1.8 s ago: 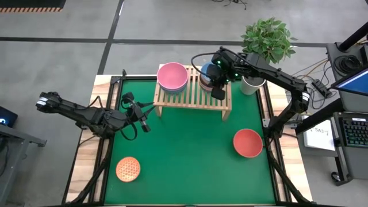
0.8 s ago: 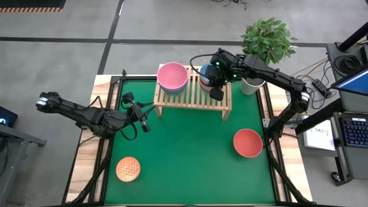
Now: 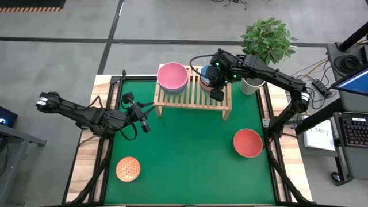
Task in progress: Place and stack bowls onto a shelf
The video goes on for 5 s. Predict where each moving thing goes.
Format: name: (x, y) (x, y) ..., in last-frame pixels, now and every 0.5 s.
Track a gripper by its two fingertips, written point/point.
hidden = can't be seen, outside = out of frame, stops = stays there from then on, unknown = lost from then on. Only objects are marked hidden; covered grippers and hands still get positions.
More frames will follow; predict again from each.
robot's left gripper: (154, 103)/(155, 105) (154, 103)/(155, 105) (154, 103)/(155, 105) (154, 103)/(155, 105) (154, 103)/(155, 105) (154, 103)/(155, 105) (154, 103)/(155, 105) (159, 106)/(160, 108) (170, 109)/(171, 111) stops
robot's right gripper: (208, 85)/(208, 85) (208, 85)/(208, 85) (208, 86)/(208, 83) (209, 85)/(210, 81) (211, 83)/(211, 83) (209, 84)/(209, 84) (214, 82)/(214, 82) (214, 91)/(214, 91) (216, 92)/(216, 91) (212, 90)/(214, 85) (210, 87)/(211, 82)

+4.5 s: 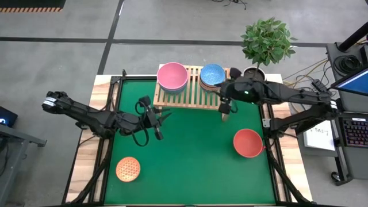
robot's right gripper: (212, 90)/(214, 85) (210, 87)/(211, 82) (209, 85)/(210, 81) (210, 85)/(211, 83) (211, 84)/(211, 84) (210, 82)/(210, 82) (208, 83)/(208, 82) (209, 83)/(209, 83) (209, 81)/(209, 81) (208, 84)/(208, 84) (208, 84)/(208, 84)

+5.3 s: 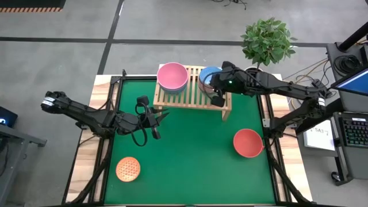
robot's left gripper: (168, 110)/(169, 112) (168, 110)/(169, 112) (168, 110)/(169, 112) (168, 110)/(169, 112) (168, 110)/(169, 112) (168, 110)/(169, 112) (168, 110)/(169, 112) (168, 110)/(169, 112) (163, 111)/(164, 113) (165, 99)/(166, 101) (169, 97)/(169, 99)
robot's right gripper: (209, 84)/(210, 82) (208, 92)/(208, 92) (208, 92)/(208, 92) (207, 90)/(207, 90) (207, 90)/(207, 90) (206, 87)/(206, 87) (209, 90)/(209, 90) (205, 87)/(205, 86) (212, 88)/(212, 82) (212, 87)/(212, 81) (211, 86)/(211, 84)

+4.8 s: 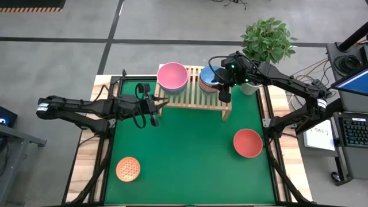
light blue patterned bowl: (212, 75) (213, 74) (212, 67) (208, 74) (207, 75) (208, 70) (215, 63) (217, 61) (214, 63) (211, 68) (211, 72)
brown-rimmed bowl: (211, 78) (211, 78) (211, 73) (208, 78) (207, 78) (209, 74) (215, 67) (216, 65) (213, 66) (211, 71) (211, 75)
robot's right gripper: (211, 87)/(211, 83) (211, 84)/(211, 84) (210, 79)/(210, 79) (207, 85)/(207, 85) (206, 86)/(206, 86) (204, 85)/(204, 85) (213, 72)/(213, 72) (213, 72)/(213, 72) (209, 72)/(209, 72) (207, 78)/(207, 78) (208, 82)/(208, 82)

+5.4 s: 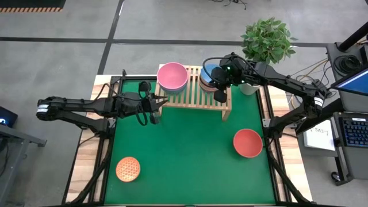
robot's left gripper: (168, 97)/(168, 99) (168, 97)/(168, 99) (168, 97)/(168, 99) (168, 97)/(168, 99) (167, 97)/(168, 99) (167, 97)/(168, 99) (169, 94)/(170, 96) (182, 97)/(182, 99) (182, 103)/(182, 105) (165, 128)/(165, 130) (149, 162)/(151, 165)
robot's right gripper: (209, 84)/(209, 84) (208, 84)/(209, 84) (209, 84)/(209, 83) (209, 84)/(209, 84) (209, 84)/(209, 83) (209, 84)/(209, 83) (211, 83)/(211, 80) (220, 89)/(220, 87) (222, 104)/(222, 103) (217, 117)/(217, 116) (224, 121)/(223, 119)

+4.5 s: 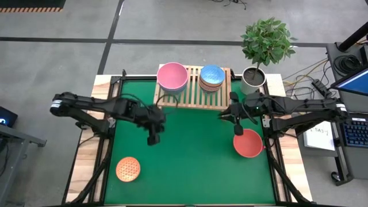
orange patterned bowl: (128, 169) (128, 169) (128, 169) (131, 167) (139, 163) (154, 150) (188, 104) (202, 73) (206, 65) (206, 69) (205, 71)
robot's left gripper: (165, 128)/(165, 130) (149, 162)/(151, 165) (138, 171)/(143, 175) (137, 169)/(142, 173) (140, 171)/(140, 171) (157, 168)/(157, 168) (187, 113)/(187, 113) (198, 80)/(198, 80) (202, 76)/(202, 76) (203, 77)/(203, 77) (199, 84)/(199, 84)
robot's right gripper: (217, 117)/(217, 116) (224, 121)/(223, 119) (227, 125)/(226, 123) (228, 127)/(227, 125) (228, 127)/(227, 125) (228, 127)/(227, 125) (231, 127)/(230, 126) (230, 128)/(230, 127) (228, 127)/(228, 126) (228, 127)/(228, 126) (226, 109)/(226, 107)

